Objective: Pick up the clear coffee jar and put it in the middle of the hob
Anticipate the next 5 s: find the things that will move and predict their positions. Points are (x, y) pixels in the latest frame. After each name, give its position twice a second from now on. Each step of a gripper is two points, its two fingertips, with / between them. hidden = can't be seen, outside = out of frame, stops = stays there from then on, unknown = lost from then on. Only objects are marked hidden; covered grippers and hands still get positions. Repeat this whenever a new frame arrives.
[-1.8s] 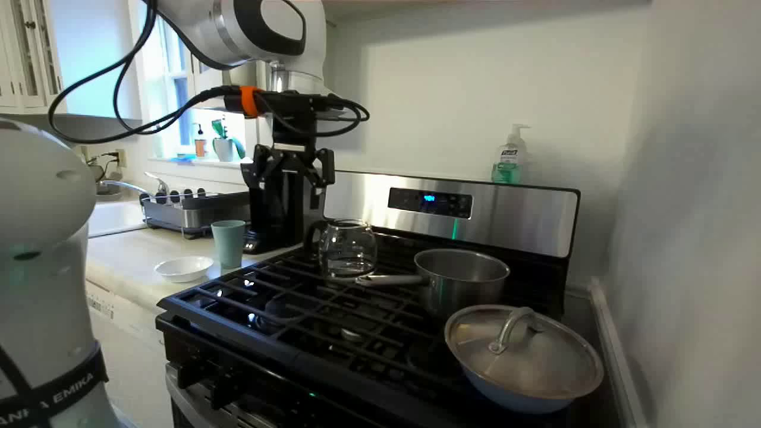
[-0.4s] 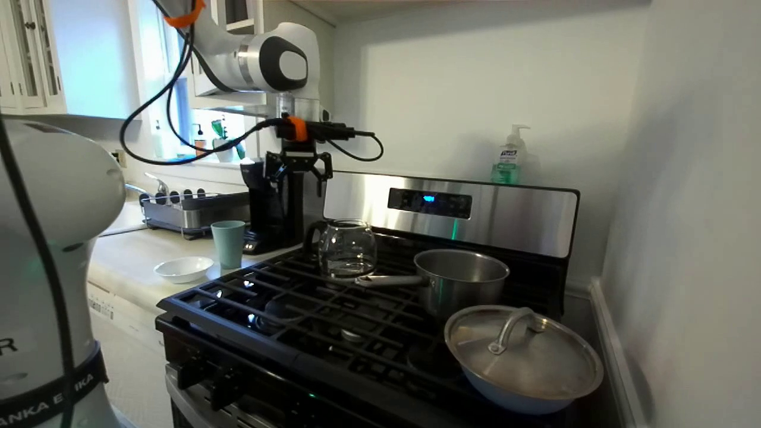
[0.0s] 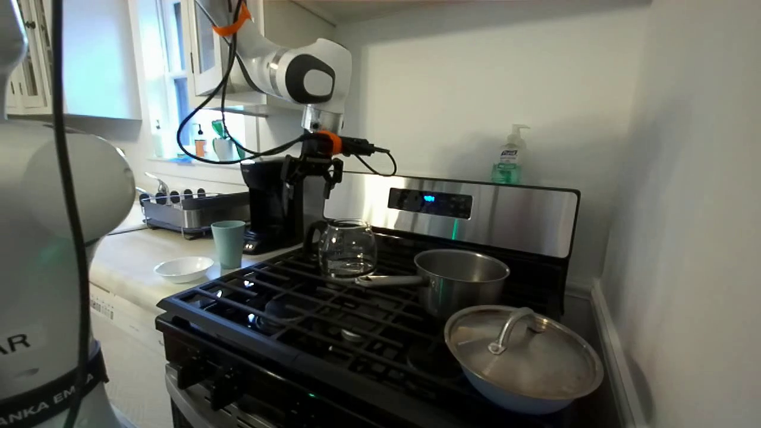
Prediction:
gripper: (325, 198)/(294, 199) (326, 198)/(296, 199) (325, 209)/(297, 213) (328, 220)/(303, 228) (325, 223)/(302, 234) (328, 225)/(305, 236) (333, 229)/(315, 239) (327, 236)/(320, 240) (326, 235)/(326, 235) stops

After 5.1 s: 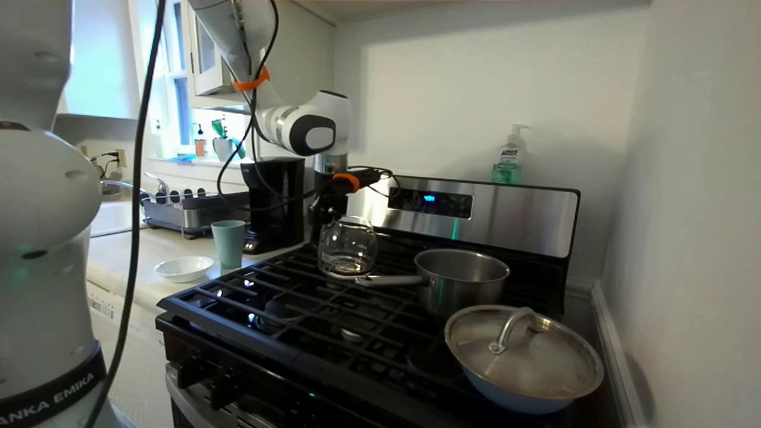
clear glass coffee carafe: (345, 247) (344, 249) (344, 250) (344, 250) (345, 248) (347, 246) (348, 244) (347, 243) (344, 242) (336, 239) (332, 235)
gripper: (328, 230)/(328, 230) (332, 228)/(321, 232) (337, 223)/(315, 231) (332, 227)/(318, 231) (329, 228)/(321, 231) (334, 225)/(325, 229) (336, 222)/(326, 226) (336, 222)/(326, 226) (333, 218)/(323, 222) (327, 213)/(317, 217) (324, 211)/(314, 215)

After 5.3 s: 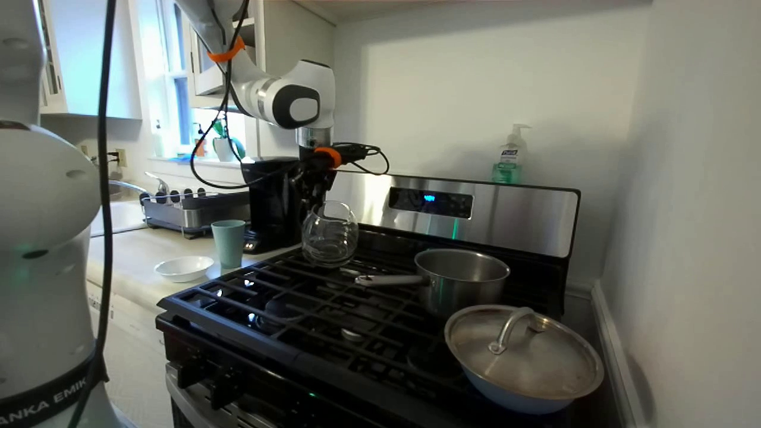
clear glass coffee carafe: (329, 233) (315, 226) (299, 227) (297, 233) (308, 237) (321, 241) (327, 245) (330, 247) (329, 253) (337, 260) (345, 267)
gripper: (318, 206)/(309, 209) (302, 200)/(294, 203) (288, 200)/(281, 204) (288, 205)/(281, 209) (298, 208)/(291, 212) (311, 210)/(304, 214) (321, 210)/(312, 214) (325, 211)/(314, 213) (322, 213)/(309, 215) (328, 222)/(315, 225) (339, 228)/(327, 231)

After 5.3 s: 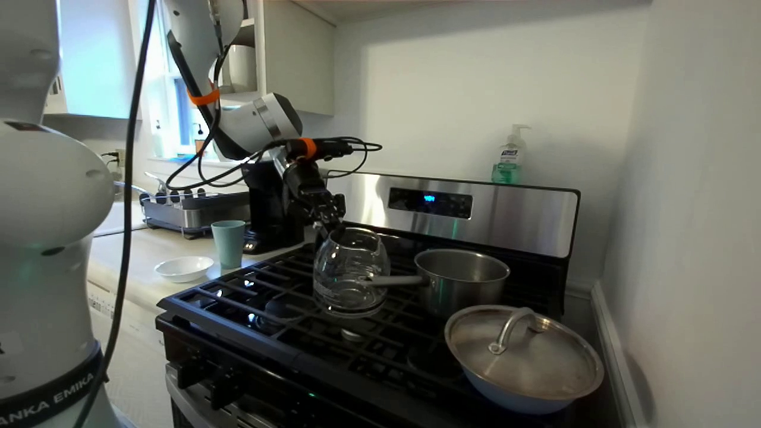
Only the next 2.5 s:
gripper: (343, 232)/(330, 235) (346, 239)/(333, 242) (346, 239)/(334, 242) (353, 237)/(324, 243) (339, 233)/(304, 236) (333, 187)/(298, 189)

